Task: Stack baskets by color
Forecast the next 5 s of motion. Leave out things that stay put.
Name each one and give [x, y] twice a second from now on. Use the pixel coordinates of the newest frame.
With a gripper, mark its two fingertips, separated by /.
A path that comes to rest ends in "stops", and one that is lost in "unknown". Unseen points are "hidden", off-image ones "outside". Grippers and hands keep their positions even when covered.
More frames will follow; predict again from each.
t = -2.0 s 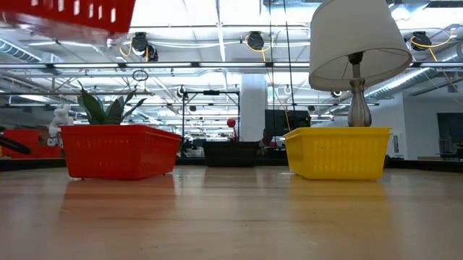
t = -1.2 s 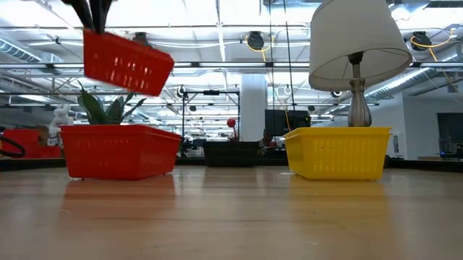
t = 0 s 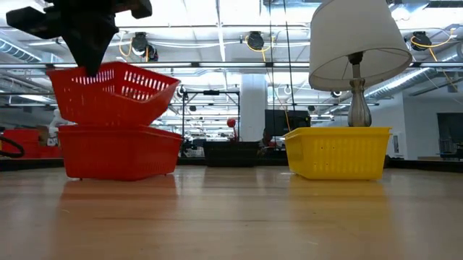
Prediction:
red plastic basket: [114, 95] [111, 91] [122, 89] [119, 98] [116, 107] [117, 118] [121, 129] [124, 139] [125, 142] [129, 142] [135, 143]
stack of nested red baskets: [119, 153] [114, 152] [117, 152] [115, 152] [114, 152] [115, 152] [119, 152] [123, 152] [124, 152] [128, 152] [134, 152]
robot's left gripper: [88, 77]/[86, 77] [83, 71]/[81, 72] [88, 69]/[87, 69] [90, 80]/[89, 80] [111, 82]/[92, 85] [81, 100]/[79, 100] [92, 100]/[89, 100] [128, 89]/[99, 94] [76, 62]/[65, 59] [58, 118]/[58, 118] [83, 138]/[82, 138]

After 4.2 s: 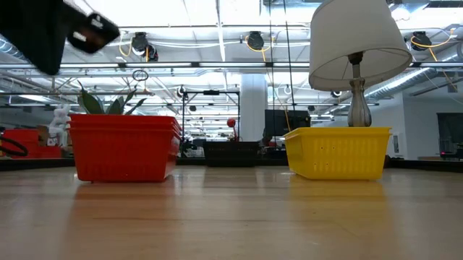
red plastic basket: [125, 142] [131, 143] [137, 144] stops
stack of nested red baskets: [124, 152] [130, 152] [137, 152] stops
robot's left gripper: [53, 74]/[52, 74] [69, 129]/[69, 129] [88, 139]/[88, 139] [89, 86]/[87, 86] [113, 45]/[112, 44] [128, 45]/[127, 44] [135, 37]/[134, 36] [143, 44]/[143, 43] stops

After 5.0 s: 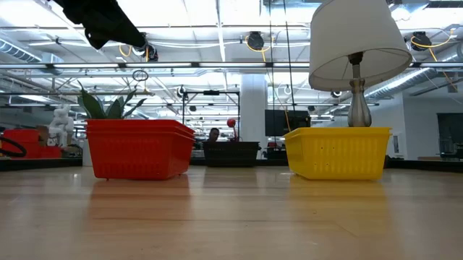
yellow plastic basket: hidden hidden [402, 51] [375, 58] [341, 66] [332, 90] [338, 113] [338, 118] [339, 125] [341, 134] [342, 143]
robot's right gripper: outside outside outside [394, 18]/[394, 18] [355, 41]/[354, 41] [356, 82]/[355, 81] [363, 102]/[363, 102] [363, 107]/[363, 106] [363, 106]/[354, 99] [340, 79]/[335, 80] [361, 113]/[361, 113]

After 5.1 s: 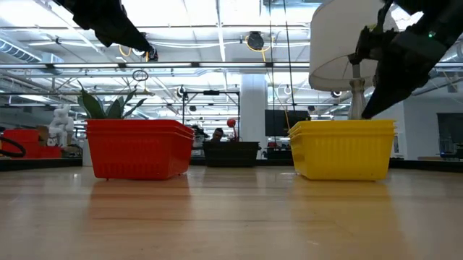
yellow plastic basket: [342, 145] [338, 145] [330, 145] stops
stack of nested yellow baskets: [342, 153] [338, 153] [330, 153] stops
robot's left gripper: [149, 49]/[148, 48] [149, 49]/[149, 48] [151, 45]/[151, 44] [148, 40]/[148, 39] [143, 23]/[142, 22] [134, 40]/[134, 40] [136, 56]/[136, 55] [137, 54]/[136, 53] [137, 54]/[136, 53] [137, 54]/[136, 53] [126, 47]/[125, 46]
robot's right gripper: [362, 118]/[362, 118] [356, 143]/[356, 143] [346, 140]/[346, 140] [343, 120]/[343, 120] [319, 65]/[319, 65] [315, 57]/[315, 57] [331, 77]/[331, 77] [346, 70]/[346, 70] [356, 59]/[356, 59] [364, 57]/[364, 57] [364, 72]/[364, 72]

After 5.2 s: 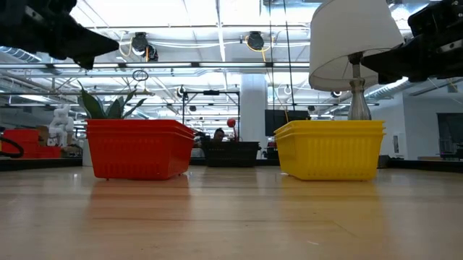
robot's left gripper: [118, 46]/[117, 45] [100, 35]/[98, 34] [95, 40]/[93, 39] [100, 49]/[98, 48] [109, 62]/[108, 62] stops
robot's right gripper: [364, 72]/[364, 72] [363, 58]/[363, 58] [363, 57]/[363, 57] [363, 56]/[363, 56] [363, 56]/[363, 56] [363, 56]/[363, 56] [363, 56]/[363, 56] [363, 56]/[363, 56] [363, 56]/[363, 56] [364, 66]/[364, 66] [363, 77]/[363, 77]

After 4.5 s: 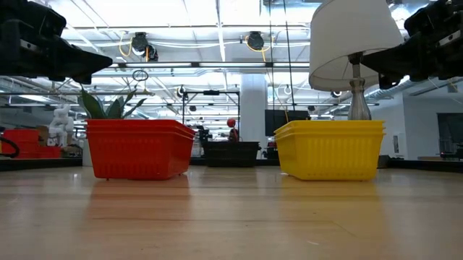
robot's right gripper: [364, 66]/[364, 66] [363, 77]/[363, 77] [363, 77]/[363, 77] [376, 72]/[376, 72] stops

